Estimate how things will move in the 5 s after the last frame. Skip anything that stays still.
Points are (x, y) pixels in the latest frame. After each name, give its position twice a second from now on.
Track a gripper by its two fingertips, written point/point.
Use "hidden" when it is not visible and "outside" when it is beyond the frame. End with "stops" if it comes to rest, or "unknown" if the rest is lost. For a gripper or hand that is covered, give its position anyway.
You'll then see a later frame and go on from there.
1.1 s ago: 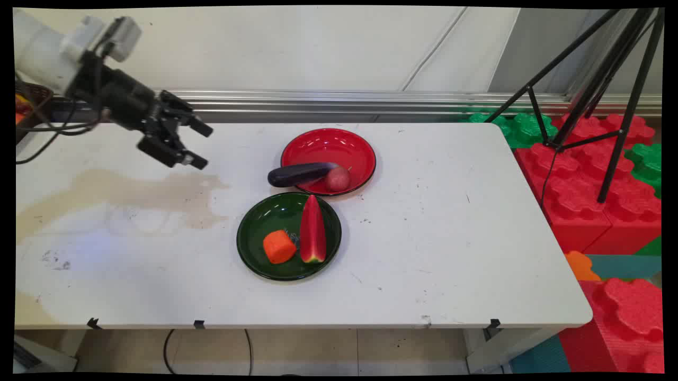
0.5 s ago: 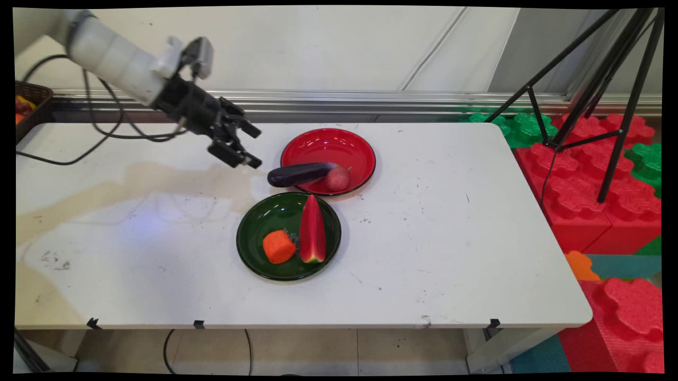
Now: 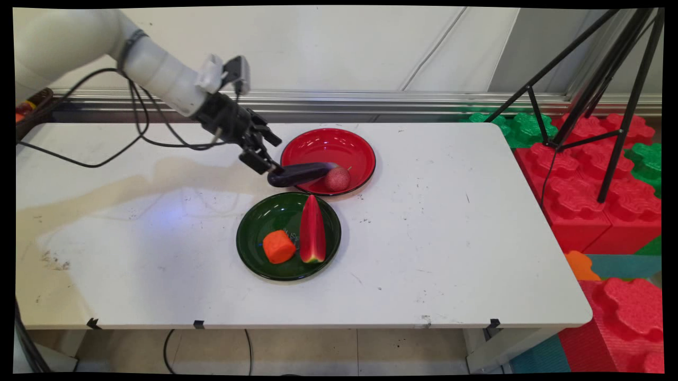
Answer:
purple eggplant: (301, 174) (301, 174) (301, 174) (302, 171) (298, 165) (286, 153) (266, 144) (239, 144) (221, 148) (219, 157) (222, 162)
black robot gripper: (281, 171)/(279, 143) (292, 178)/(292, 152) (297, 182)/(297, 155) (300, 176)/(301, 161) (296, 169)/(298, 157) (281, 156)/(284, 145) (260, 148)/(264, 136) (235, 149)/(240, 137) (217, 152)/(223, 141) (213, 161)/(222, 147) (213, 167)/(225, 149)

